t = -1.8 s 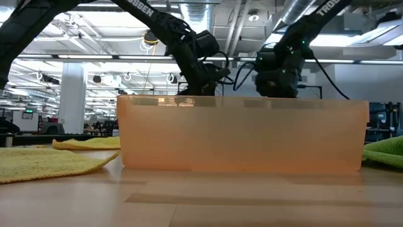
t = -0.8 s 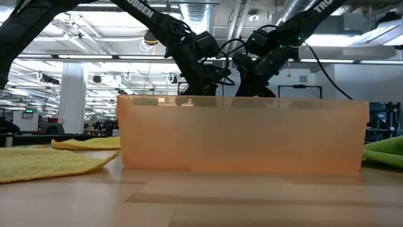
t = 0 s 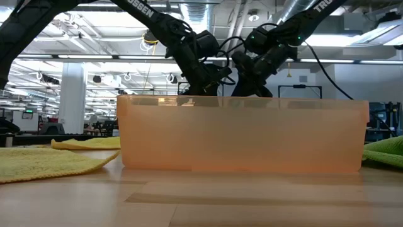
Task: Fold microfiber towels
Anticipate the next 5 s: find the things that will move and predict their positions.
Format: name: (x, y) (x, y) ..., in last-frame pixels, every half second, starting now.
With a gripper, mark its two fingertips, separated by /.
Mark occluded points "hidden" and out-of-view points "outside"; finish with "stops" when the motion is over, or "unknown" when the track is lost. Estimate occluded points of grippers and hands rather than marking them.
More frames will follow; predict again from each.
robot's left gripper: (219, 112)/(219, 112) (215, 114)/(216, 113) (205, 117)/(206, 117) (204, 117)/(205, 117) (198, 119)/(205, 117) (200, 121)/(206, 118) (203, 139)/(210, 136) (203, 138)/(210, 135) (205, 137)/(206, 137) (205, 121)/(205, 121) (214, 127)/(214, 127)
robot's right gripper: (230, 99)/(231, 100) (227, 98)/(230, 102) (223, 108)/(226, 112) (223, 108)/(226, 111) (224, 108)/(227, 112) (231, 83)/(233, 88) (233, 63)/(235, 68) stops

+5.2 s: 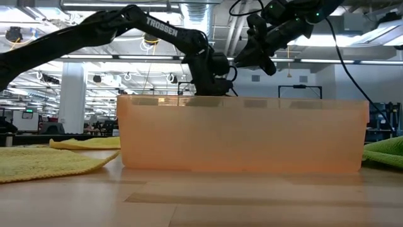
robot's left gripper: (216, 122)/(216, 122) (209, 126)/(214, 124) (207, 134)/(213, 133) (210, 139)/(216, 138) (209, 138)/(210, 138) (200, 130)/(200, 130) (197, 128)/(197, 128) (192, 128)/(192, 128) (190, 122)/(190, 122) (187, 122)/(188, 123) (185, 122)/(188, 123)

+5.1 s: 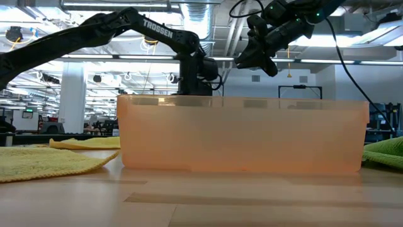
robot's left gripper: (186, 123)/(190, 123) (182, 101)/(187, 100) (180, 72)/(185, 69) (154, 56)/(160, 54) (159, 78)/(166, 75) (170, 85)/(176, 81) stops
robot's right gripper: (235, 63)/(237, 68) (241, 58)/(243, 63) (247, 54)/(249, 58) (237, 76)/(239, 80) (227, 85)/(228, 88) (229, 98)/(232, 100) (231, 107)/(233, 109) (223, 106)/(230, 111) (224, 107)/(232, 115) (221, 110)/(230, 118) (217, 127)/(226, 135)

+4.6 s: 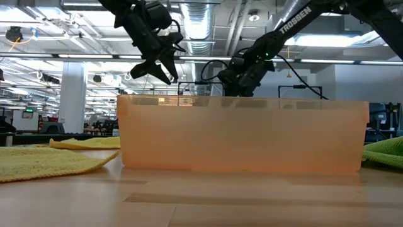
robot's left gripper: (171, 84)/(177, 79) (171, 84)/(177, 79) (170, 84)/(176, 79) (170, 84)/(176, 79) (170, 84)/(176, 80) (170, 90)/(176, 85) (180, 121)/(187, 117) (181, 137)/(188, 133) (188, 144)/(195, 139) (195, 143)/(200, 139) (203, 135)/(203, 135)
robot's right gripper: (221, 111)/(229, 119) (218, 131)/(227, 138) (214, 135)/(223, 142) (222, 143)/(230, 147) (227, 146)/(227, 146) (236, 142)/(236, 142) (232, 136)/(232, 136) (233, 135)/(233, 135) (233, 135)/(233, 135) (233, 135)/(233, 135) (233, 130)/(233, 130)

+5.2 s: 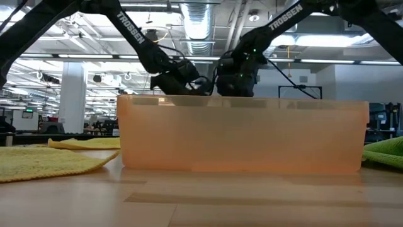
teal microfiber towel: hidden (215, 112) (219, 92) (222, 71) (221, 73) (218, 90) (217, 105) (215, 119) (212, 132) (210, 145) (208, 151)
robot's left gripper: (211, 126)/(211, 126) (202, 94)/(202, 94) (199, 70)/(199, 70) (196, 56)/(196, 56) (179, 68)/(180, 68) (181, 85)/(181, 85) (184, 101)/(184, 101) (182, 106)/(183, 106) (179, 111)/(185, 103) (166, 98)/(172, 88) (119, 71)/(129, 66)
robot's right gripper: (232, 121)/(232, 121) (232, 96)/(232, 96) (237, 74)/(237, 74) (260, 65)/(260, 65) (261, 66)/(261, 66) (263, 85)/(263, 85) (268, 102)/(268, 102) (270, 105)/(268, 108) (274, 102)/(268, 113) (280, 71)/(271, 87) (276, 29)/(269, 45)

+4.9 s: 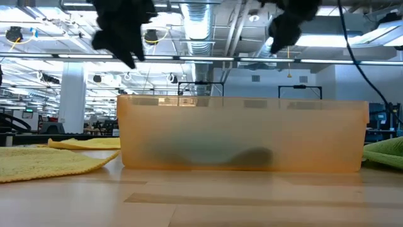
yellow microfiber towel: (103, 143) (103, 143) (103, 143) (103, 143) (103, 143) (111, 136) (121, 128) (127, 121) (127, 120) (126, 112) (124, 108)
robot's left gripper: (135, 69)/(143, 62) (87, 108)/(98, 108) (62, 133)/(70, 136) (59, 141)/(67, 144) (59, 148)/(63, 150) (89, 133)/(89, 133) (124, 104)/(124, 104) (127, 88)/(127, 88) (125, 86)/(125, 86) (123, 67)/(123, 67) (115, 53)/(115, 53)
robot's right gripper: (280, 37)/(272, 52) (272, 23)/(267, 38) (271, 24)/(266, 39) (271, 24)/(266, 39) (271, 24)/(266, 39) (262, 29)/(258, 42) (211, 58)/(206, 62) (182, 92)/(181, 92) (178, 120)/(178, 117) (182, 123)/(182, 119) (185, 125)/(184, 122)

